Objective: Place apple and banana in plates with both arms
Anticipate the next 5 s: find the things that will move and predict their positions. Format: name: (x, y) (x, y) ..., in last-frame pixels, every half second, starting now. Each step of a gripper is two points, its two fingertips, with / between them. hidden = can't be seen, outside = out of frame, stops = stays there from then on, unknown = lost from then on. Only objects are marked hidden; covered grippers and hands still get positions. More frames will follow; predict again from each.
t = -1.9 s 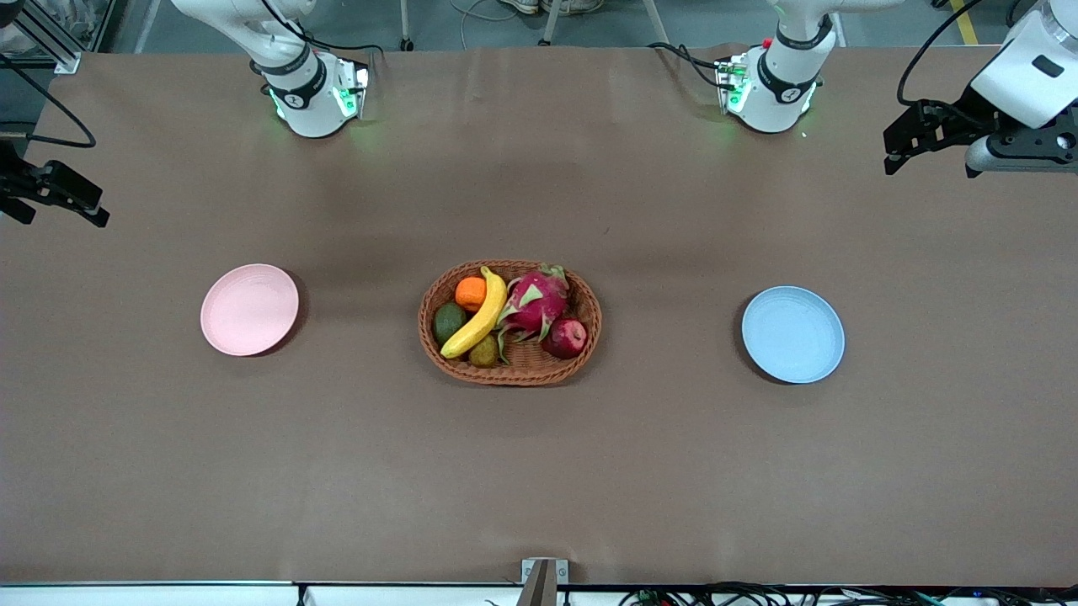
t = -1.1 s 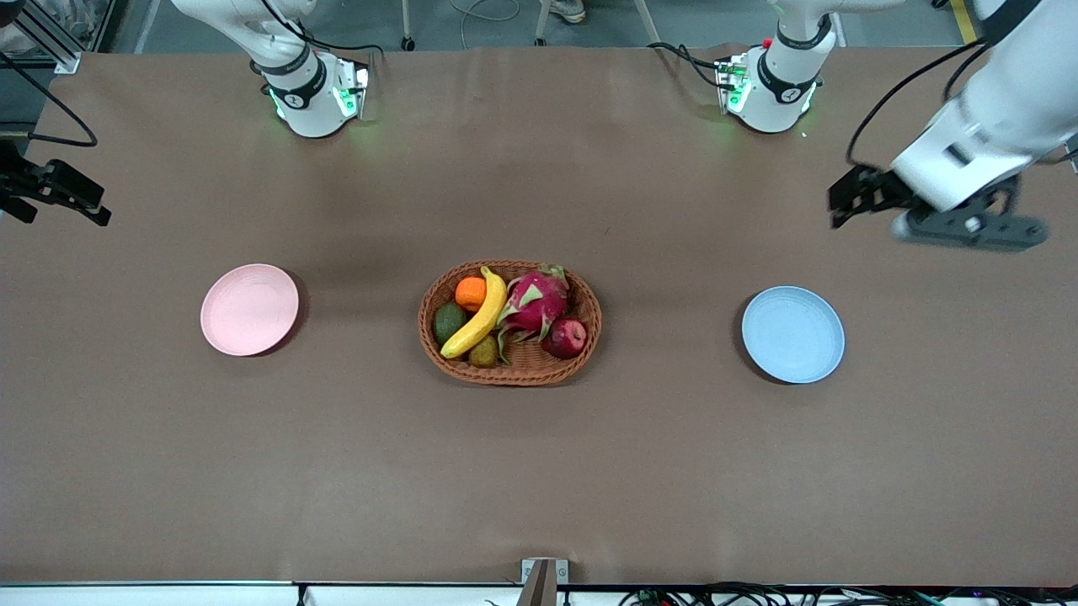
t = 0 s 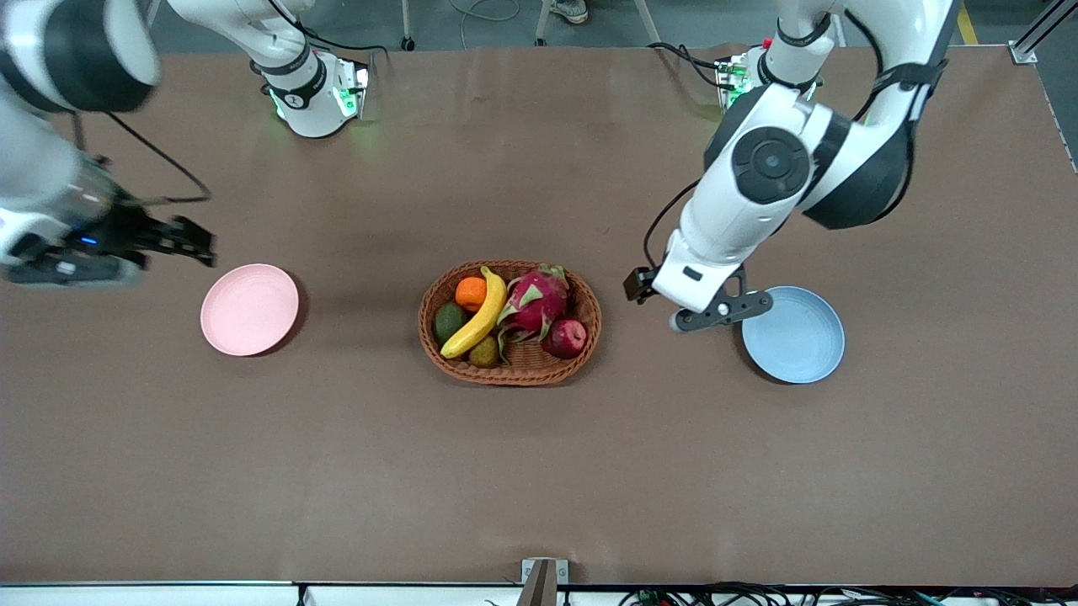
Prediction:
yellow banana: (478, 315) (478, 315) (478, 315) (478, 315) (478, 315) (478, 315) (478, 315) (478, 315) (478, 315) (462, 311) (380, 324)
red apple: (566, 337) (566, 337) (566, 337) (566, 337) (566, 337) (566, 337) (566, 337) (568, 345) (625, 355) (707, 360) (769, 358)
robot's left gripper: (641, 299)/(695, 287) (589, 330)/(635, 310) (564, 332)/(606, 311) (550, 341)/(590, 321) (546, 343)/(584, 323) (546, 343)/(583, 323) (549, 343)/(580, 325) (547, 350)/(576, 333) (602, 360)/(633, 338) (694, 368)/(725, 345) (764, 366)/(794, 344)
robot's right gripper: (147, 264)/(208, 261) (302, 298)/(354, 302) (381, 307)/(423, 327) (444, 312)/(476, 344) (452, 315)/(479, 344) (459, 316)/(482, 340) (461, 318)/(483, 342) (470, 315)/(491, 340) (474, 321)/(487, 336) (474, 324)/(487, 338) (365, 326)/(384, 335)

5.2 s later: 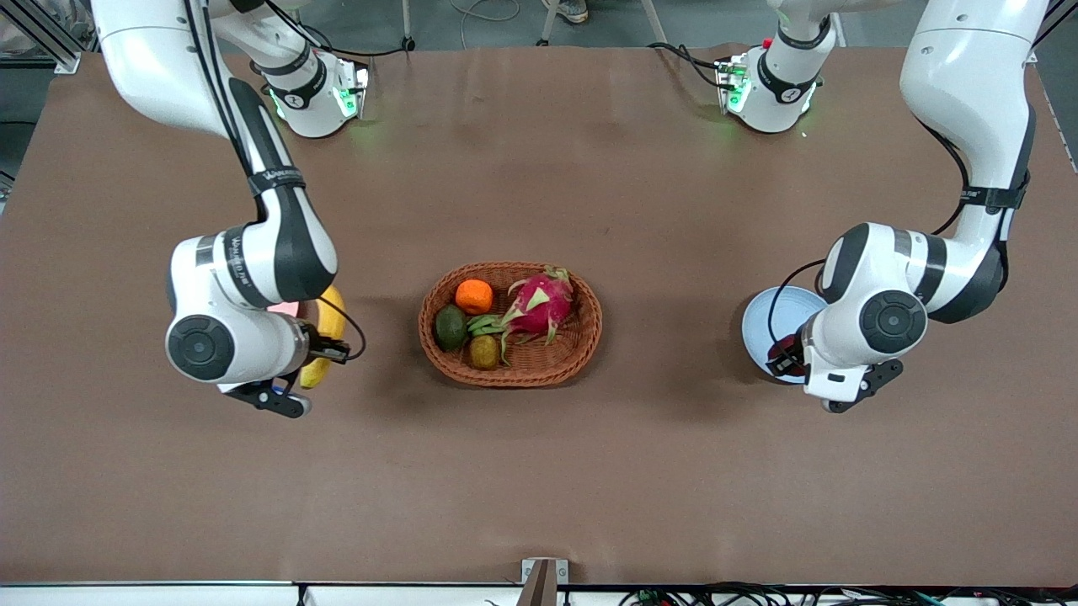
yellow banana: (325, 337) (260, 345) (236, 338) (229, 320) (237, 314) (245, 312) stops
red apple: (790, 355) hidden hidden hidden hidden hidden hidden (815, 313) stops
robot's left gripper: (780, 362)/(810, 341) (786, 342)/(818, 324) (791, 337)/(824, 320) (791, 338)/(826, 320) (783, 338)/(822, 320) (784, 356)/(829, 334) (782, 364)/(833, 338) (820, 351)/(878, 330) (859, 289)/(930, 274) (899, 230)/(974, 227) (885, 185)/(960, 183)
robot's right gripper: (316, 339)/(336, 345) (231, 350)/(252, 352) (232, 341)/(252, 342) (219, 319)/(239, 320) (233, 315)/(258, 316) (174, 310)/(224, 313) (83, 297)/(147, 301) (25, 280)/(94, 287) (5, 272)/(77, 277) (13, 253)/(83, 259) (38, 233)/(104, 238)

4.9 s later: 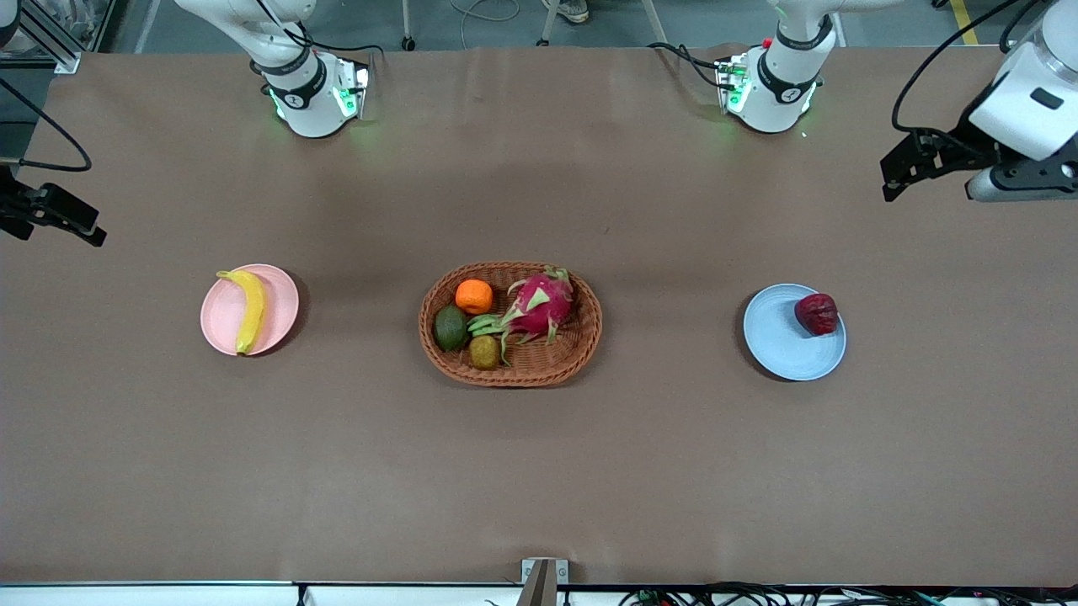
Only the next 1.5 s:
robot's left gripper: (887, 196)/(963, 193) (890, 172)/(966, 172) stops

